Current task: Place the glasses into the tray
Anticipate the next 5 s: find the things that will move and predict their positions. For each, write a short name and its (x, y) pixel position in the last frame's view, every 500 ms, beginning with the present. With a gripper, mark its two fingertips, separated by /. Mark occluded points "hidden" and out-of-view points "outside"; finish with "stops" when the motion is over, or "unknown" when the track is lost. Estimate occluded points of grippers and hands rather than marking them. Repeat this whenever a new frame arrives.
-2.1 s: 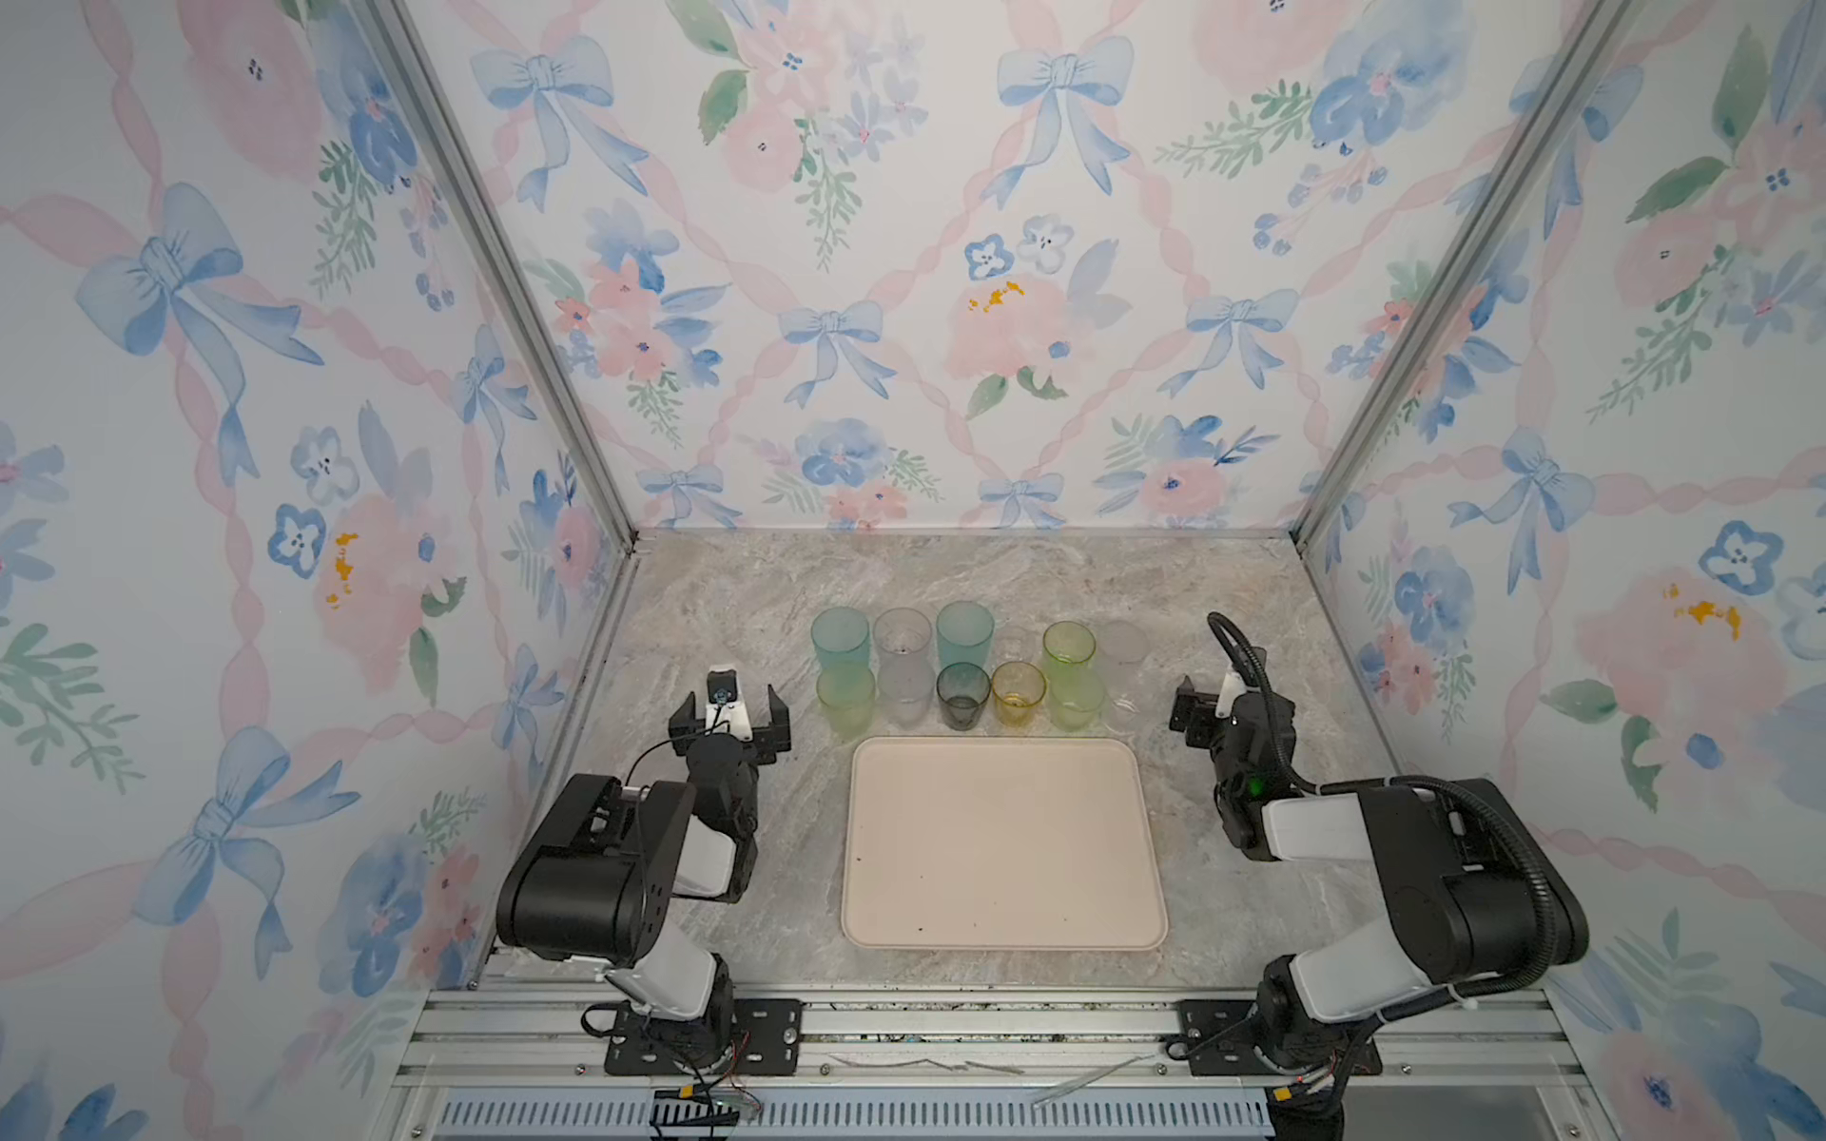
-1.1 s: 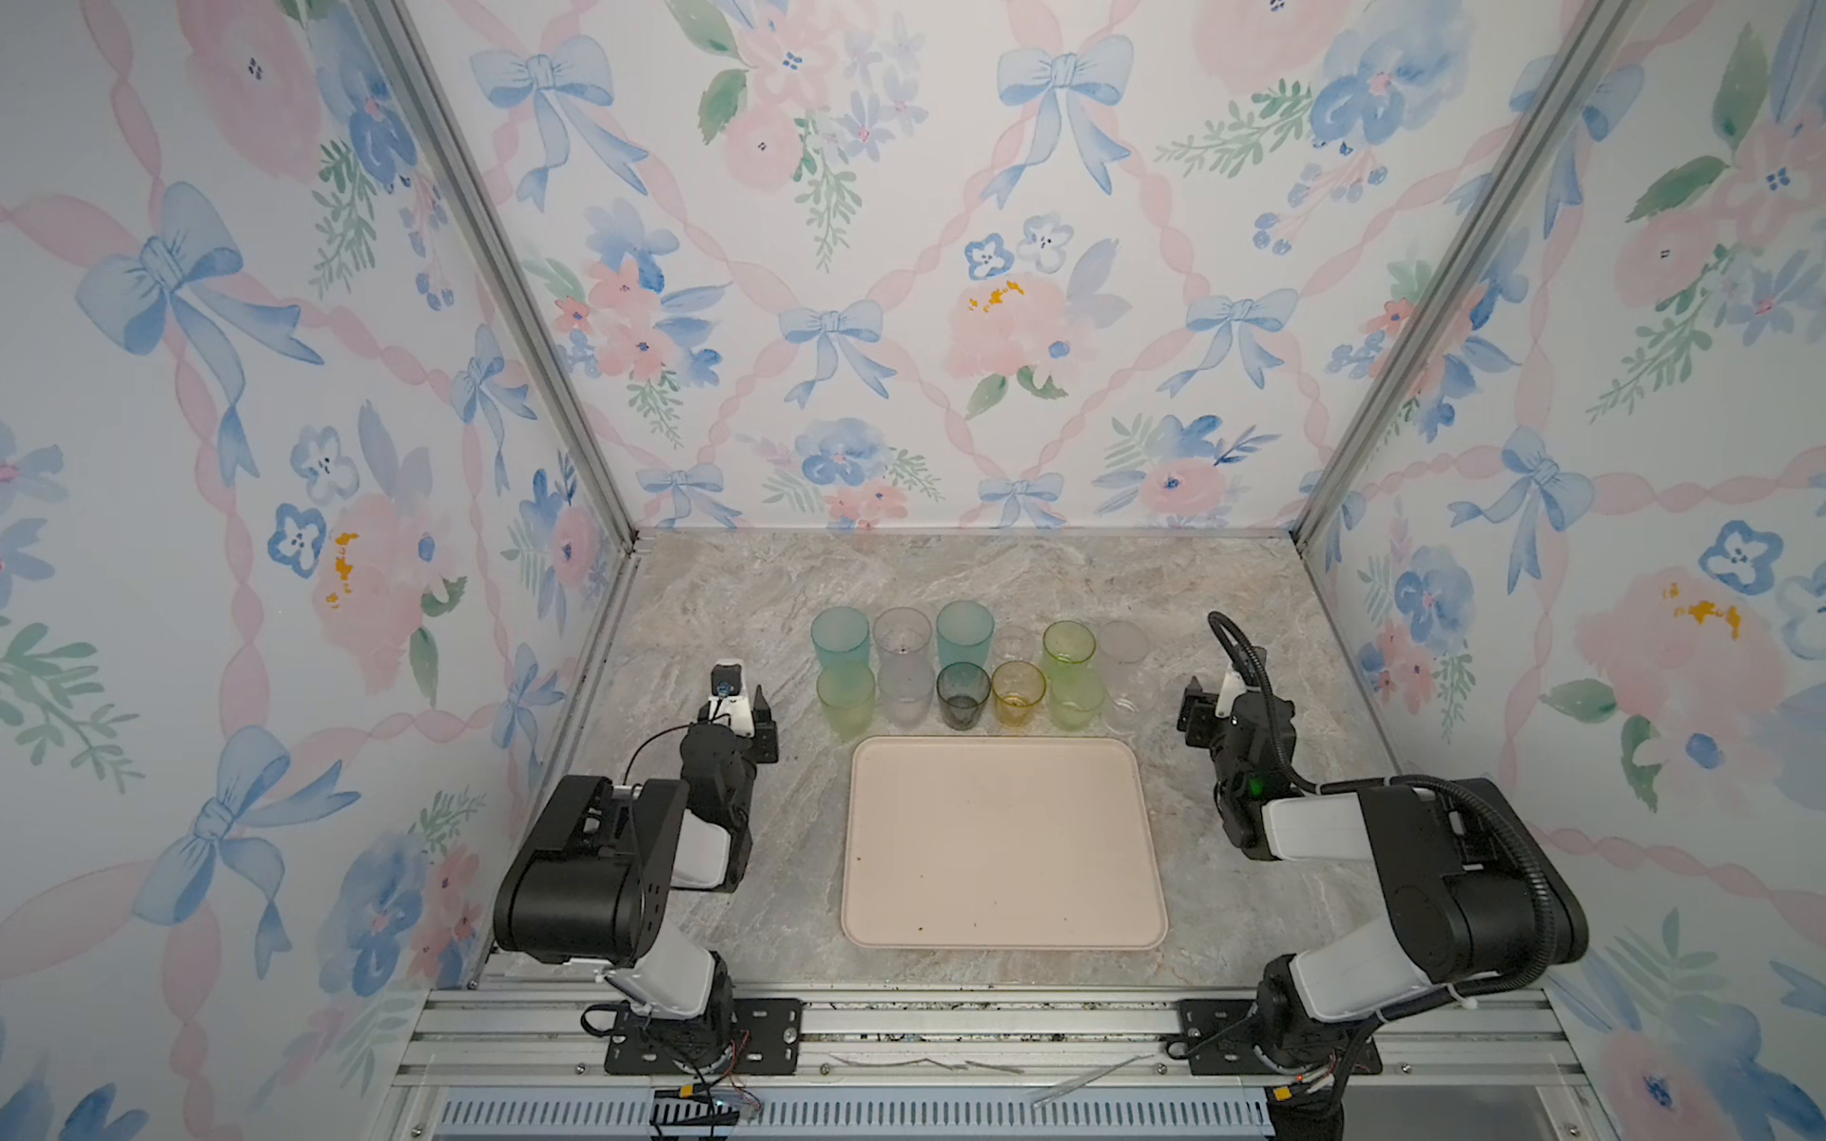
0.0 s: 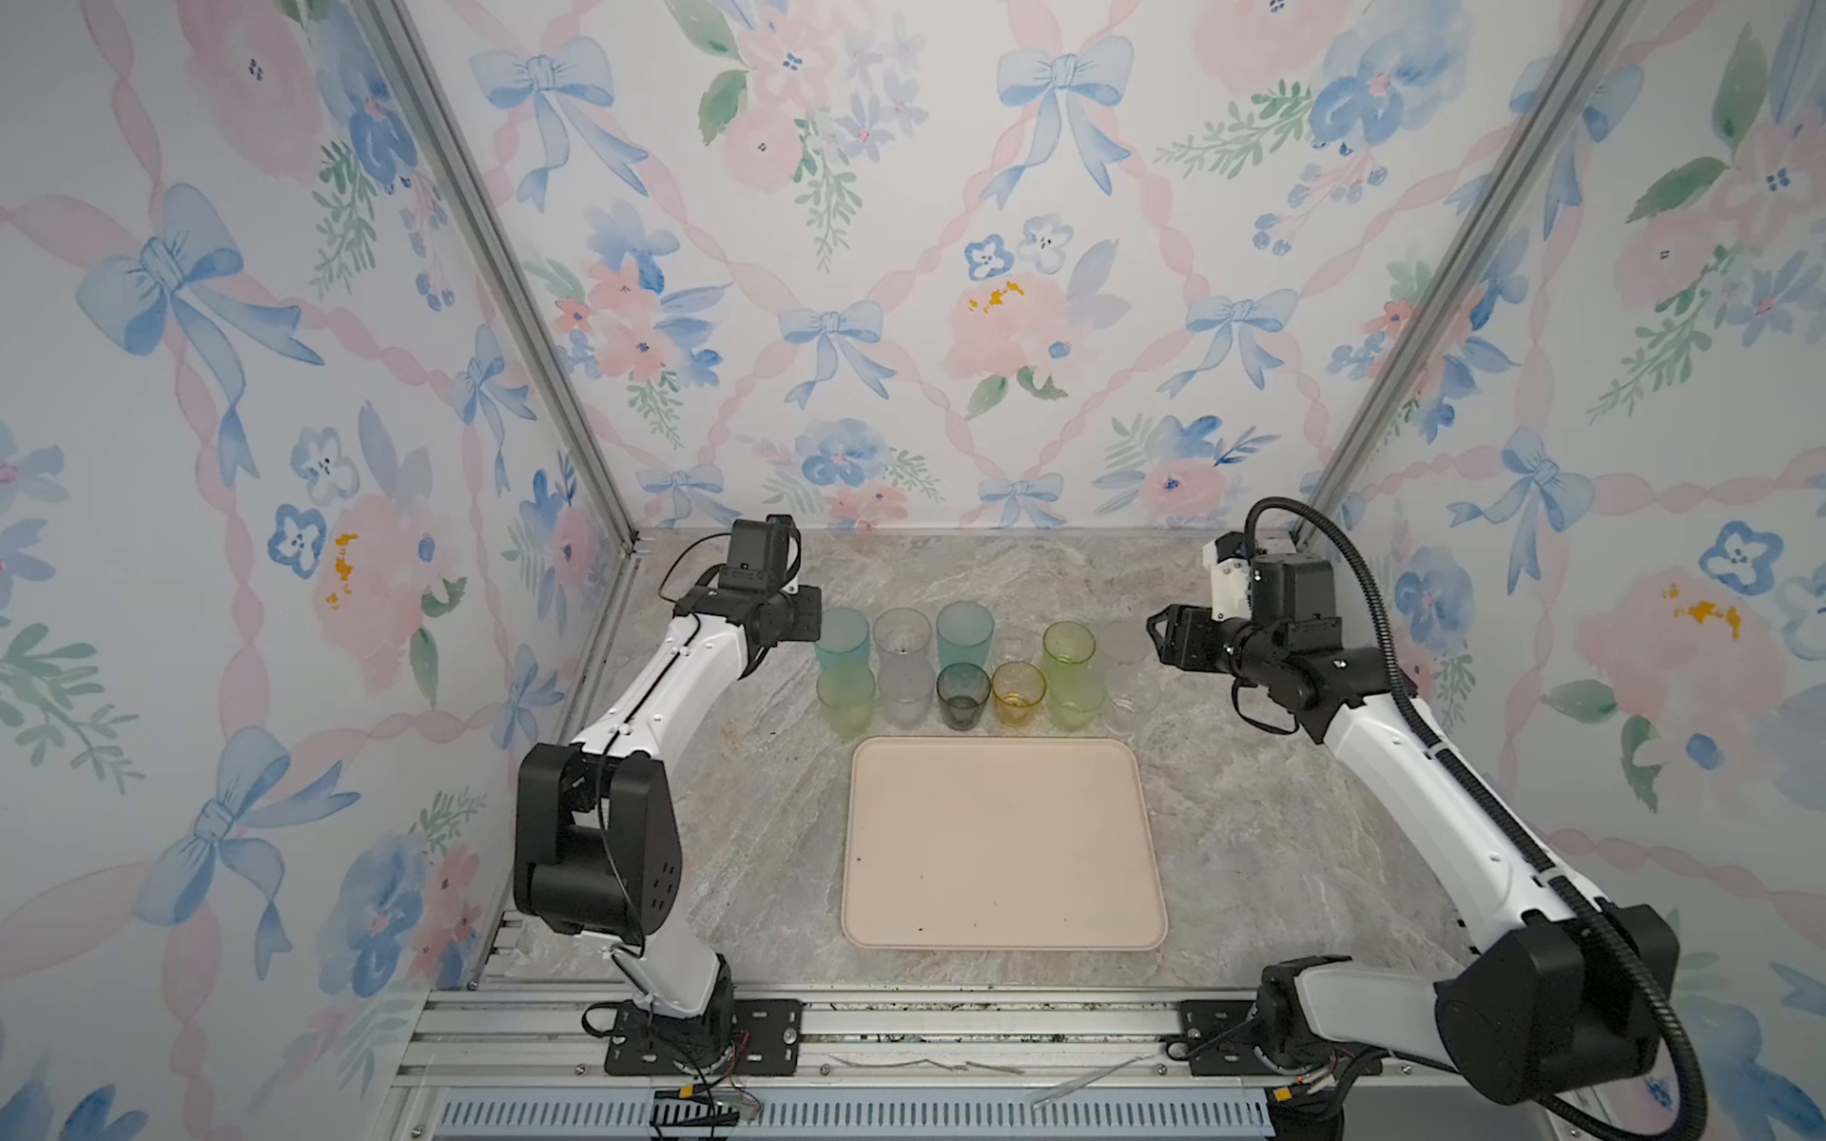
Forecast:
teal glass: (842, 648) (842, 648) (842, 648) (834, 627) (814, 577) (865, 701) (884, 796) (879, 863) (882, 876) stops
robot's left gripper: (793, 611)/(807, 611) (807, 620)/(820, 620) (814, 625)/(820, 625) (816, 623)/(816, 623) (784, 565)/(784, 565) (855, 683)/(855, 683) (859, 799)/(859, 799) (850, 838)/(850, 838) (850, 851)/(850, 851) stops
robot's right gripper: (1148, 624)/(1194, 628) (1139, 629)/(1184, 632) (1136, 632)/(1181, 635) (1134, 634)/(1180, 637) (1131, 633)/(1176, 636) (1095, 646)/(1141, 644) (1070, 665)/(1117, 658) (1058, 678)/(1104, 669) stops

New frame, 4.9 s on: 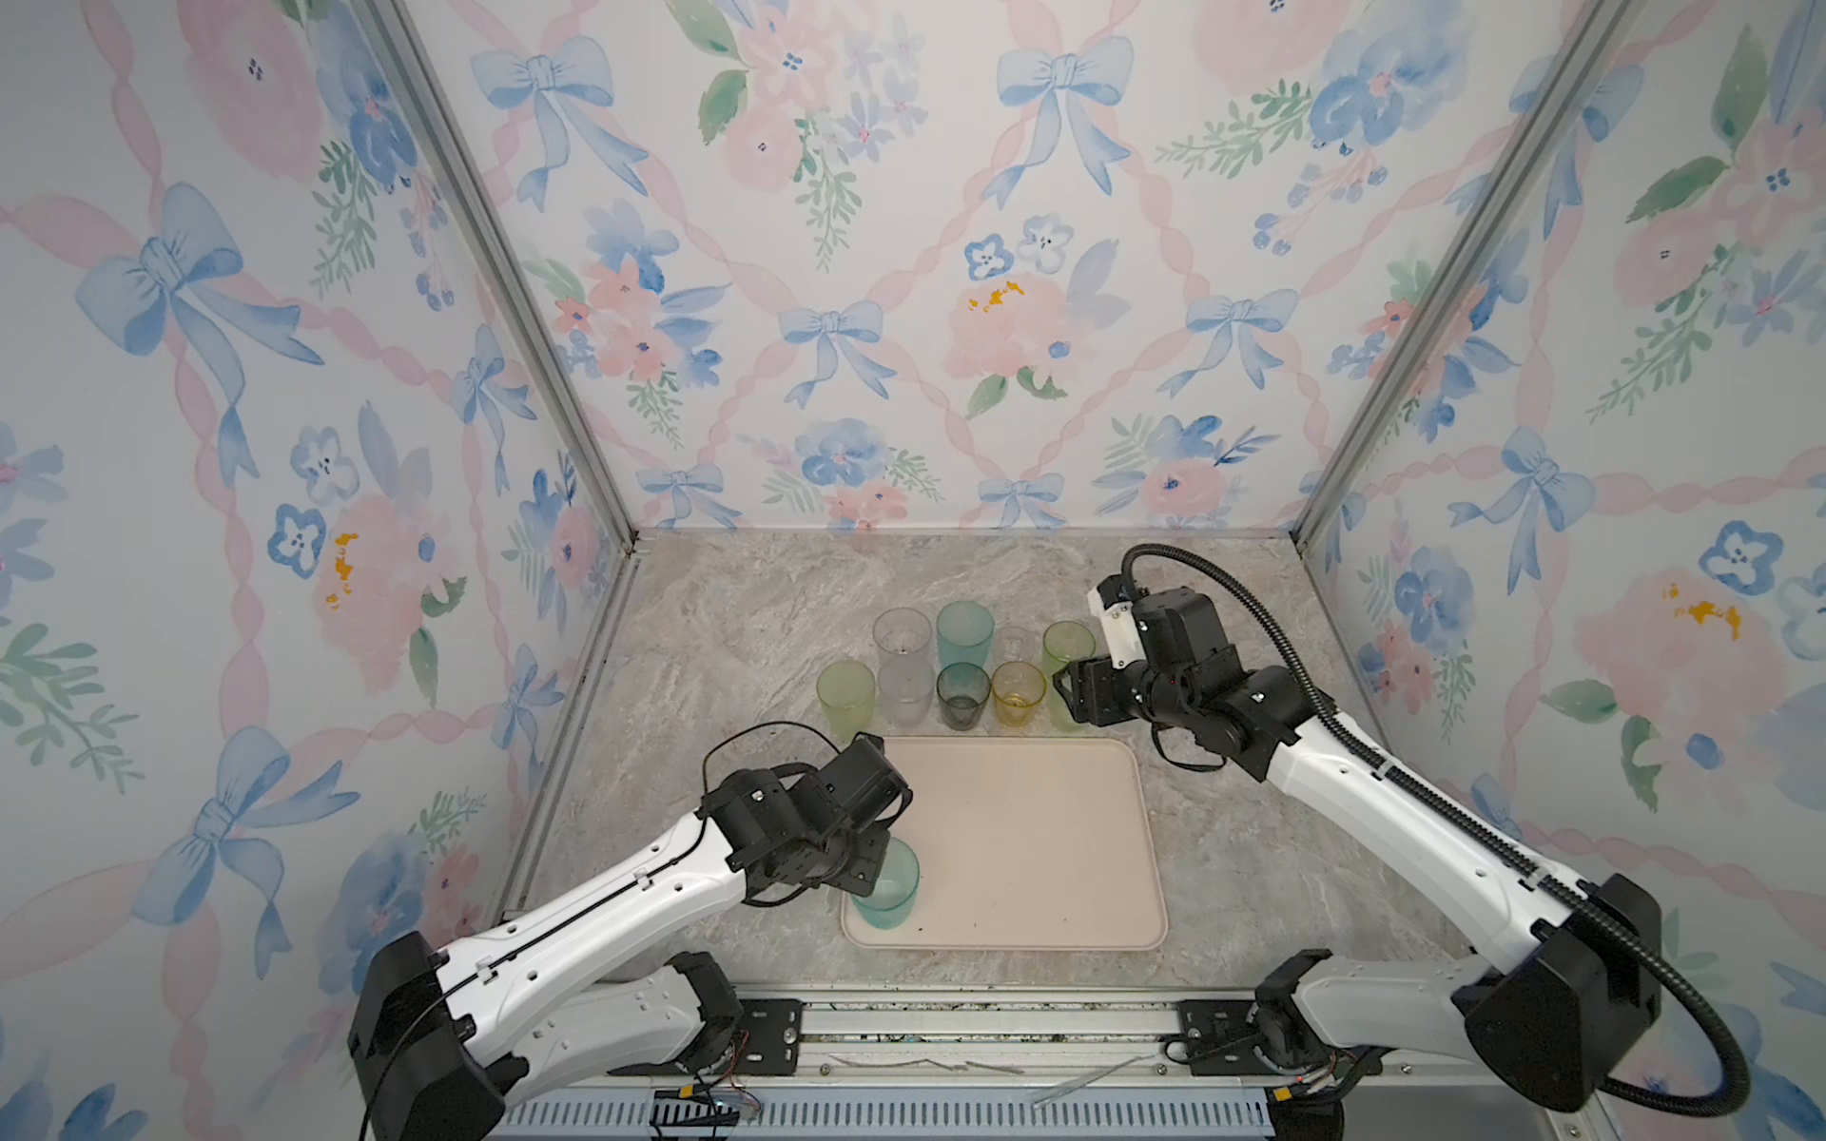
teal glass: (964, 639) (964, 639) (964, 639) (964, 639) (964, 639) (964, 639) (964, 639) (960, 634) (969, 612) (967, 613) (917, 751)
robot's left gripper: (854, 855)/(860, 857) (848, 821)/(862, 825) (813, 670)/(829, 671) (828, 648)/(843, 649) (824, 650)/(839, 651) (819, 658)/(833, 658) (814, 658)/(828, 658) (814, 660)/(827, 661) (814, 664)/(827, 664) (798, 660)/(813, 660) (796, 656)/(811, 656)
robot's right gripper: (1055, 681)/(1101, 671) (1050, 681)/(1096, 671) (1002, 606)/(1029, 600) (984, 608)/(1002, 603) (983, 612)/(998, 607) (979, 613)/(991, 609) (979, 616)/(986, 614) (978, 615)/(981, 614) (994, 597)/(996, 596) (999, 579)/(1002, 578) (933, 724)/(935, 722)

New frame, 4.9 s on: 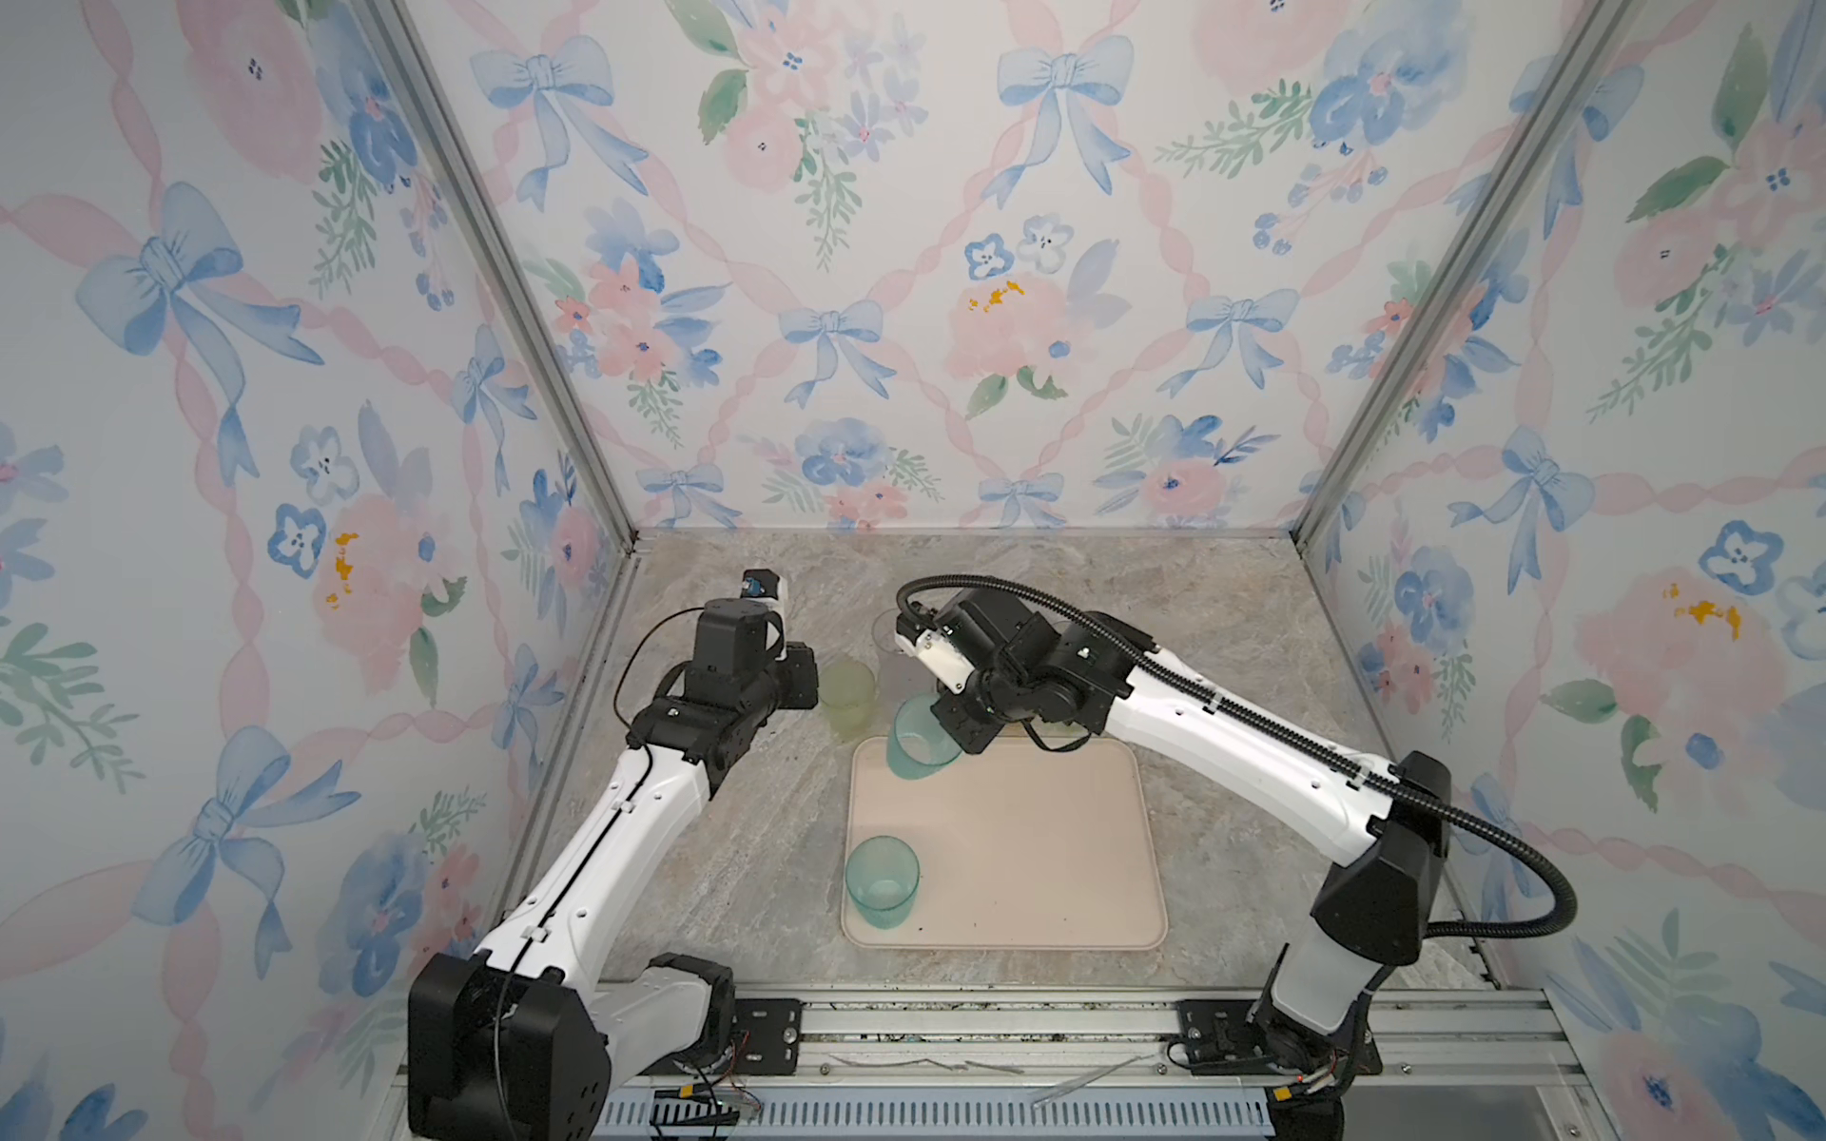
teal glass: (924, 739) (894, 787) (888, 796) stops
robot's left gripper: (795, 656)/(810, 655) (797, 656)/(811, 656) (795, 654)/(811, 654) (794, 654)/(812, 654) (792, 654)/(810, 653) (792, 654)/(810, 653) (792, 654)/(809, 653) (830, 651)/(839, 652) (864, 612)/(876, 614) (874, 614)/(884, 615) (873, 627)/(881, 628)
robot's right gripper: (944, 708)/(946, 705) (909, 760)/(911, 758) (898, 760)/(899, 758) (897, 769)/(899, 767) (895, 772)/(897, 769) (892, 780)/(904, 764) (885, 768)/(908, 739) (1006, 642)/(1044, 627) (1042, 661)/(1080, 650) (1061, 656)/(1098, 647) (1060, 654)/(1097, 646)

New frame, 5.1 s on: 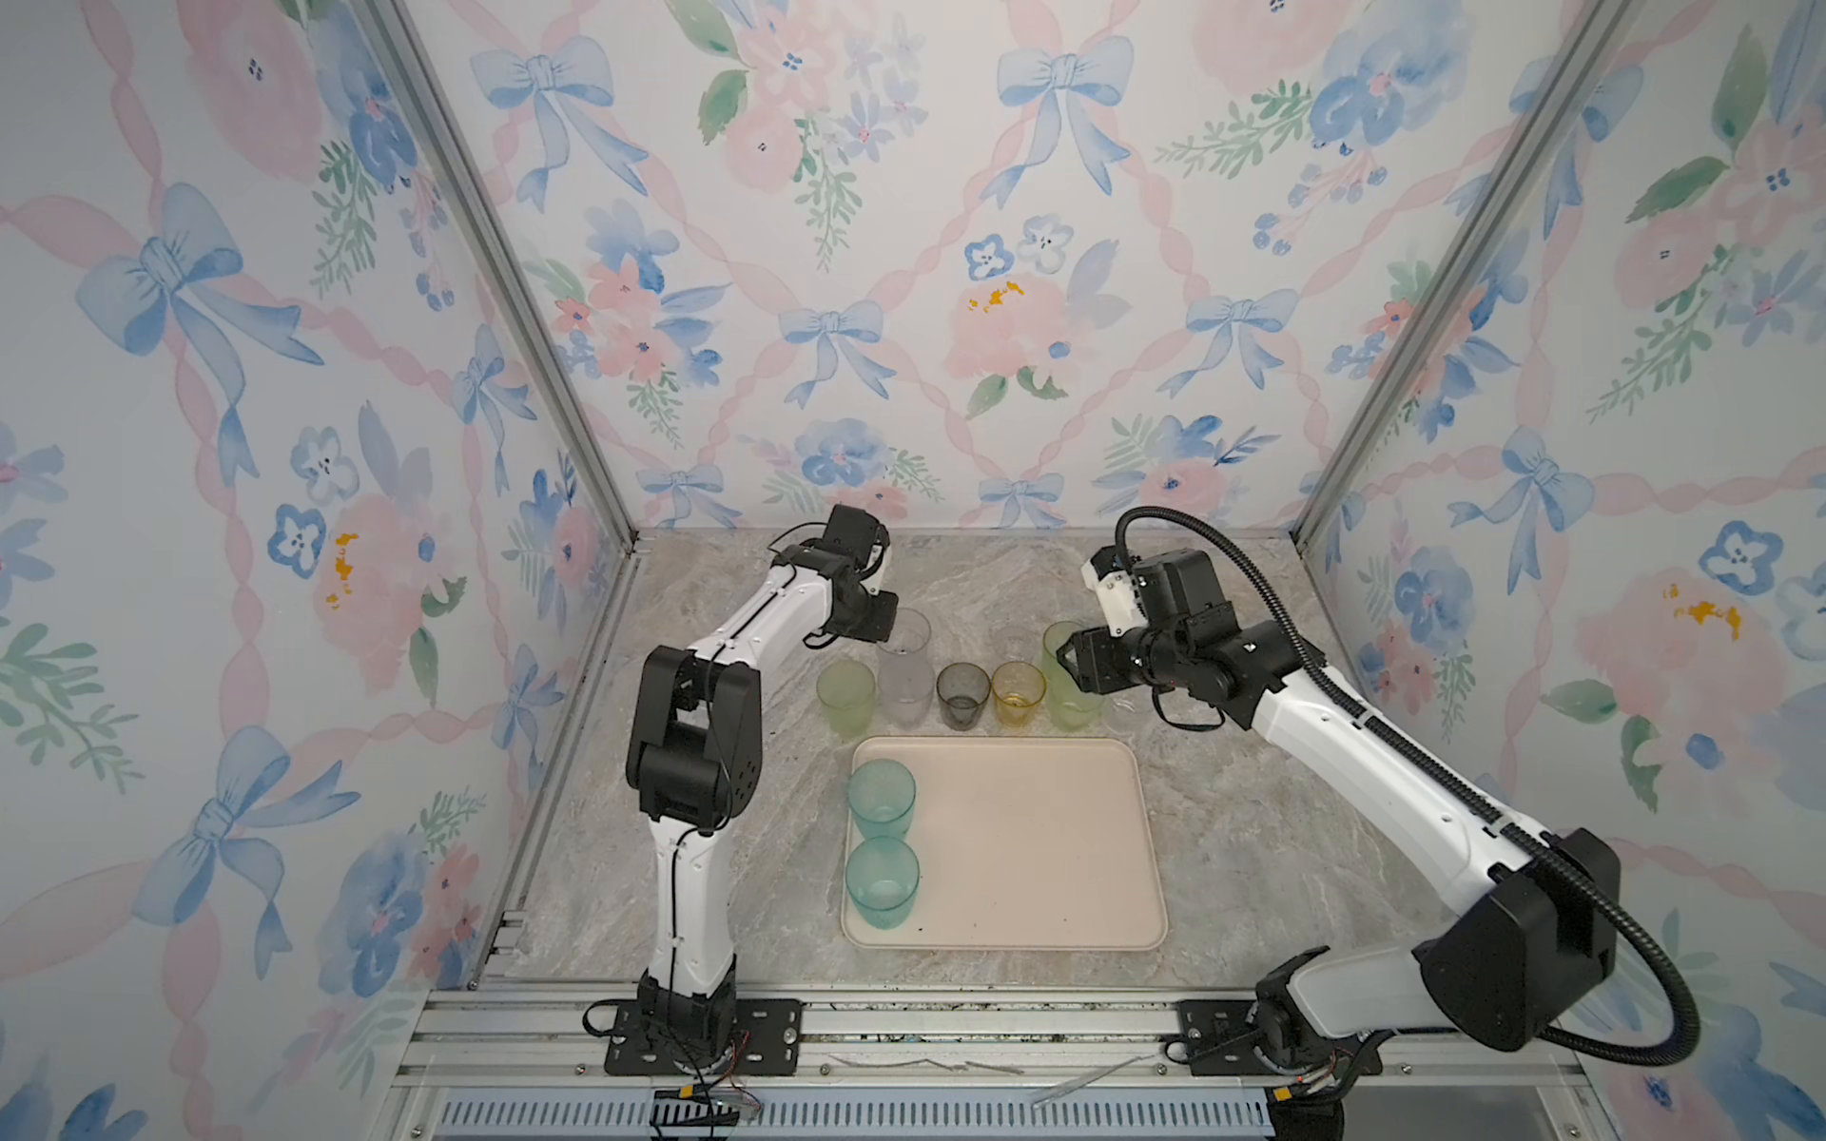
clear glass: (902, 648) (902, 648) (902, 639) (904, 581) (939, 677) (940, 725) (921, 740) (912, 746) stops
robot's left gripper: (874, 627)/(881, 628) (881, 624)/(881, 624) (882, 616)/(882, 616) (886, 550)/(886, 550) (915, 650)/(915, 650) (914, 701)/(914, 701) (898, 712)/(898, 712) (891, 722)/(891, 722) (883, 728)/(883, 728) stops
robot's right gripper: (1060, 655)/(1096, 647) (1064, 659)/(1099, 651) (1061, 663)/(1096, 656) (1061, 666)/(1096, 659) (1081, 676)/(1117, 670) stops

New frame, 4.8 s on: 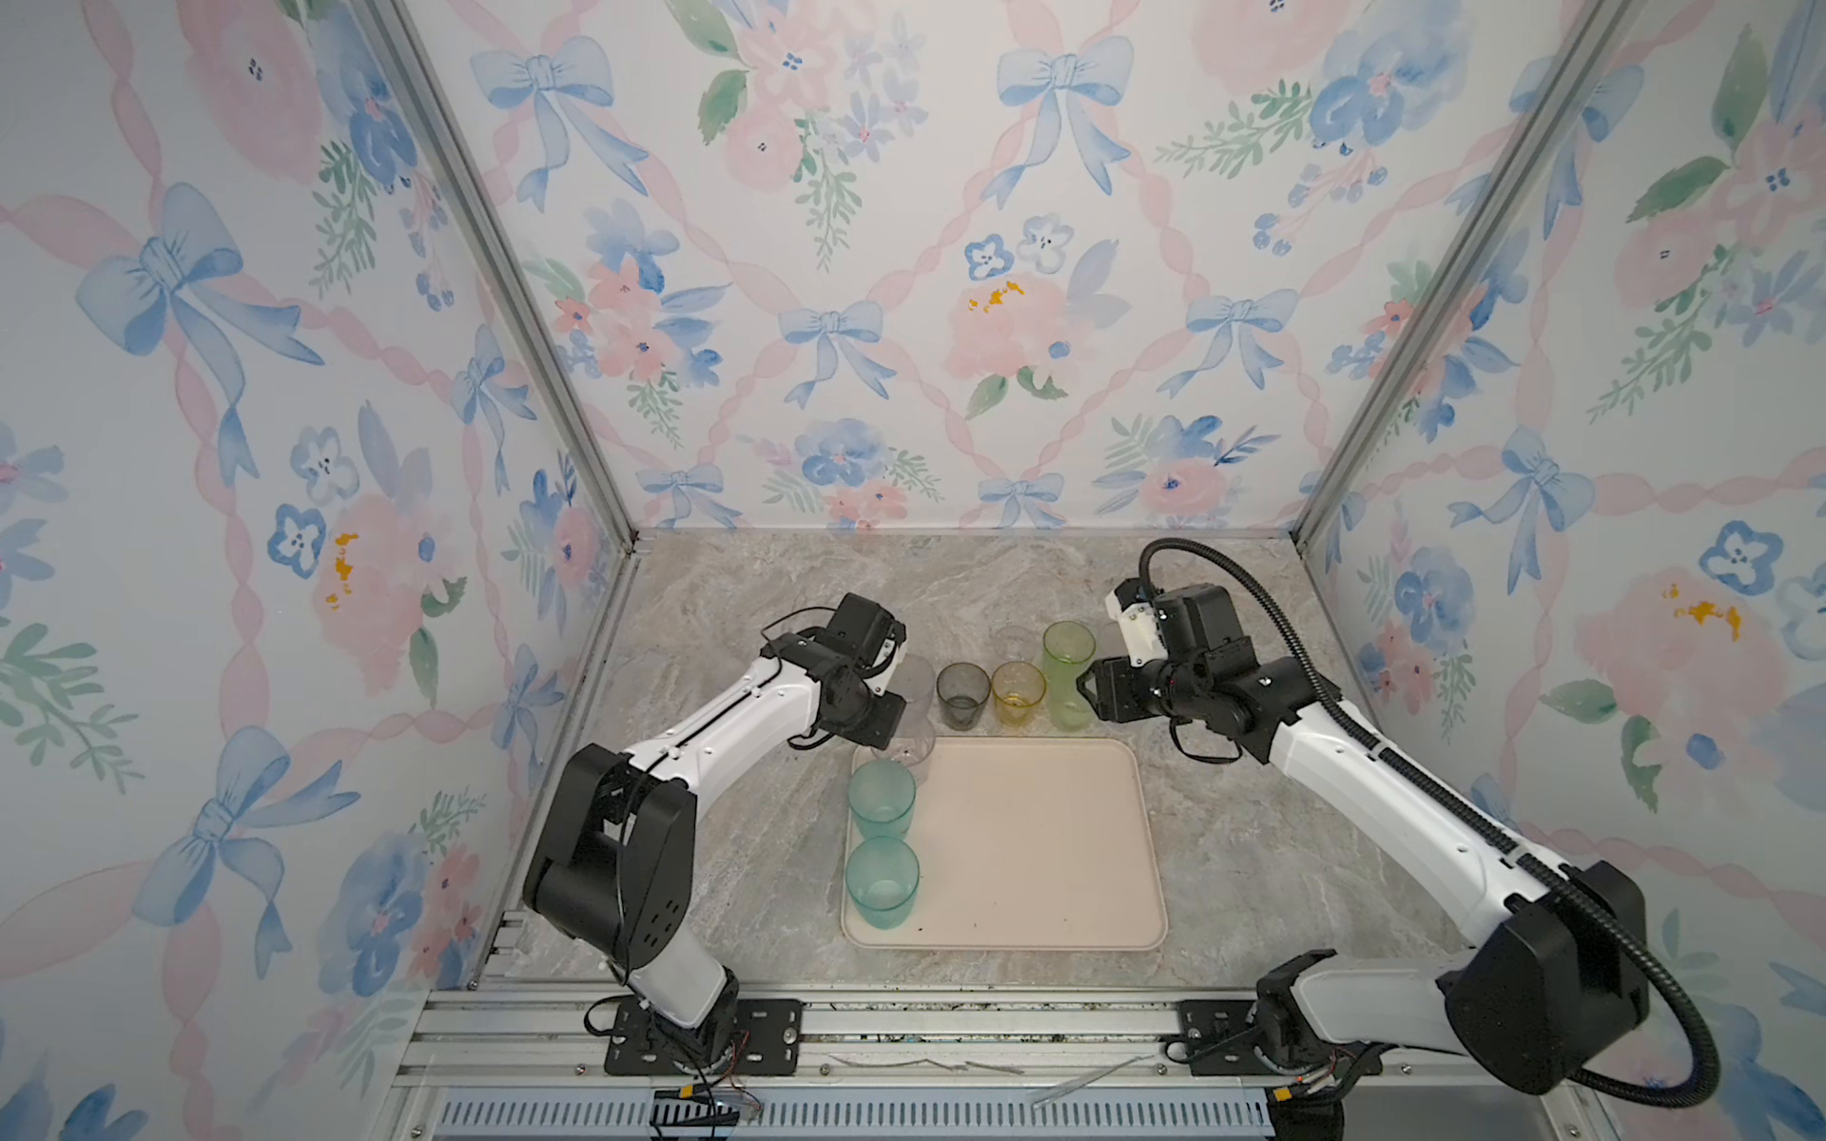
frosted clear glass: (904, 687) (904, 687) (904, 687) (904, 687) (904, 687) (904, 687) (904, 687) (904, 687) (904, 687) (907, 683) (930, 651)
robot's left gripper: (878, 729)/(878, 729) (874, 729)/(876, 729) (870, 715)/(877, 717) (851, 662)/(862, 664) (834, 664)/(846, 665) (824, 666)/(837, 667) (813, 671)/(825, 672) stops
robot's right gripper: (1078, 684)/(1114, 679) (1072, 685)/(1108, 679) (1054, 683)/(1090, 675) (988, 657)/(1016, 647) (928, 661)/(946, 652) (917, 663)/(931, 654) (911, 665)/(924, 657) (910, 661)/(919, 654) (913, 663)/(916, 661) (917, 658)/(919, 657) (935, 628)/(937, 627)

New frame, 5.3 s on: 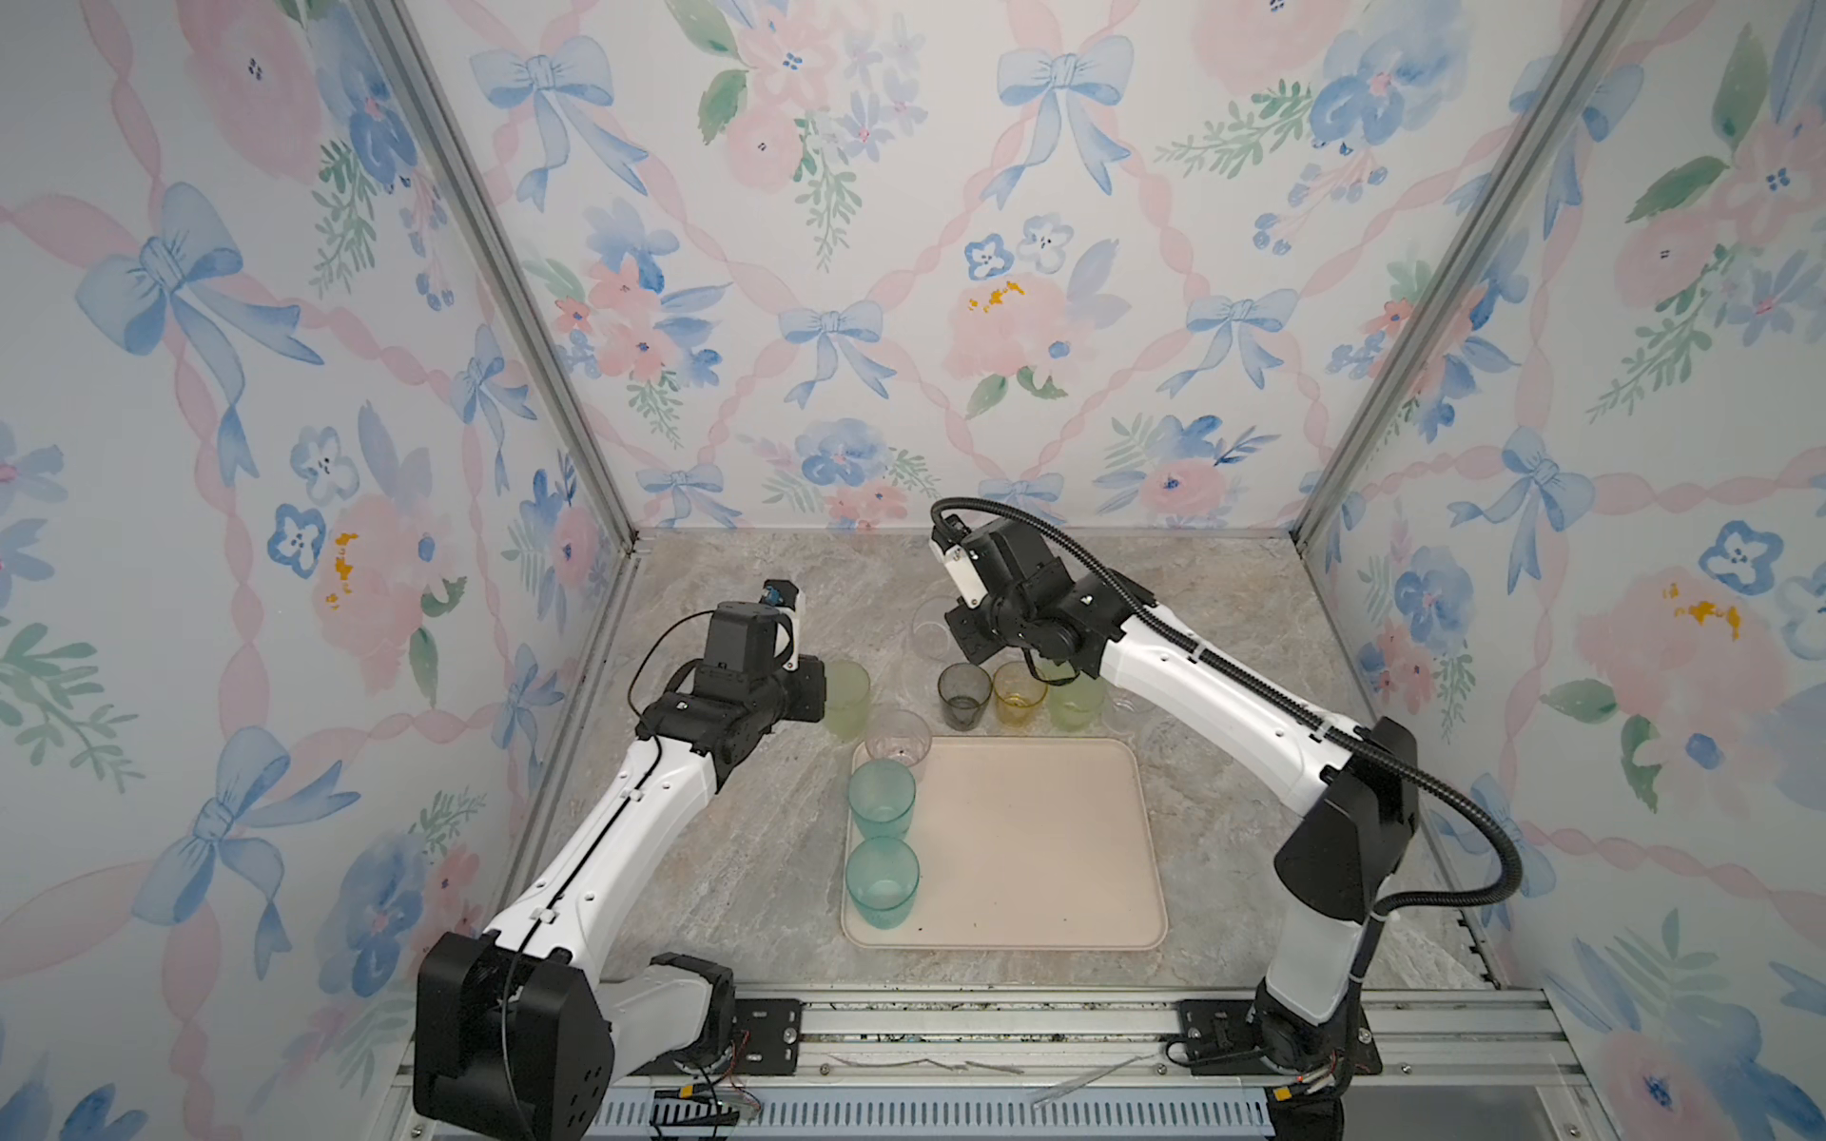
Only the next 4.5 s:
frosted clear glass: (947, 628) (1004, 679) (985, 735) (970, 753) stops
robot's left gripper: (808, 672)/(820, 672) (813, 665)/(826, 666) (838, 669)/(850, 670) (836, 668)/(849, 669) (834, 667)/(849, 669) (833, 667)/(848, 669) (831, 667)/(848, 669) (843, 660)/(859, 662) (863, 635)/(878, 638) (866, 635)/(882, 638)
robot's right gripper: (961, 611)/(964, 610) (1029, 655)/(1032, 653) (1005, 718)/(1007, 717) (992, 731)/(994, 730) (988, 725)/(990, 724) (984, 723)/(992, 717) (979, 718)/(1001, 704) (1059, 629)/(1090, 620) (1148, 608)/(1180, 608) (1165, 621)/(1189, 623)

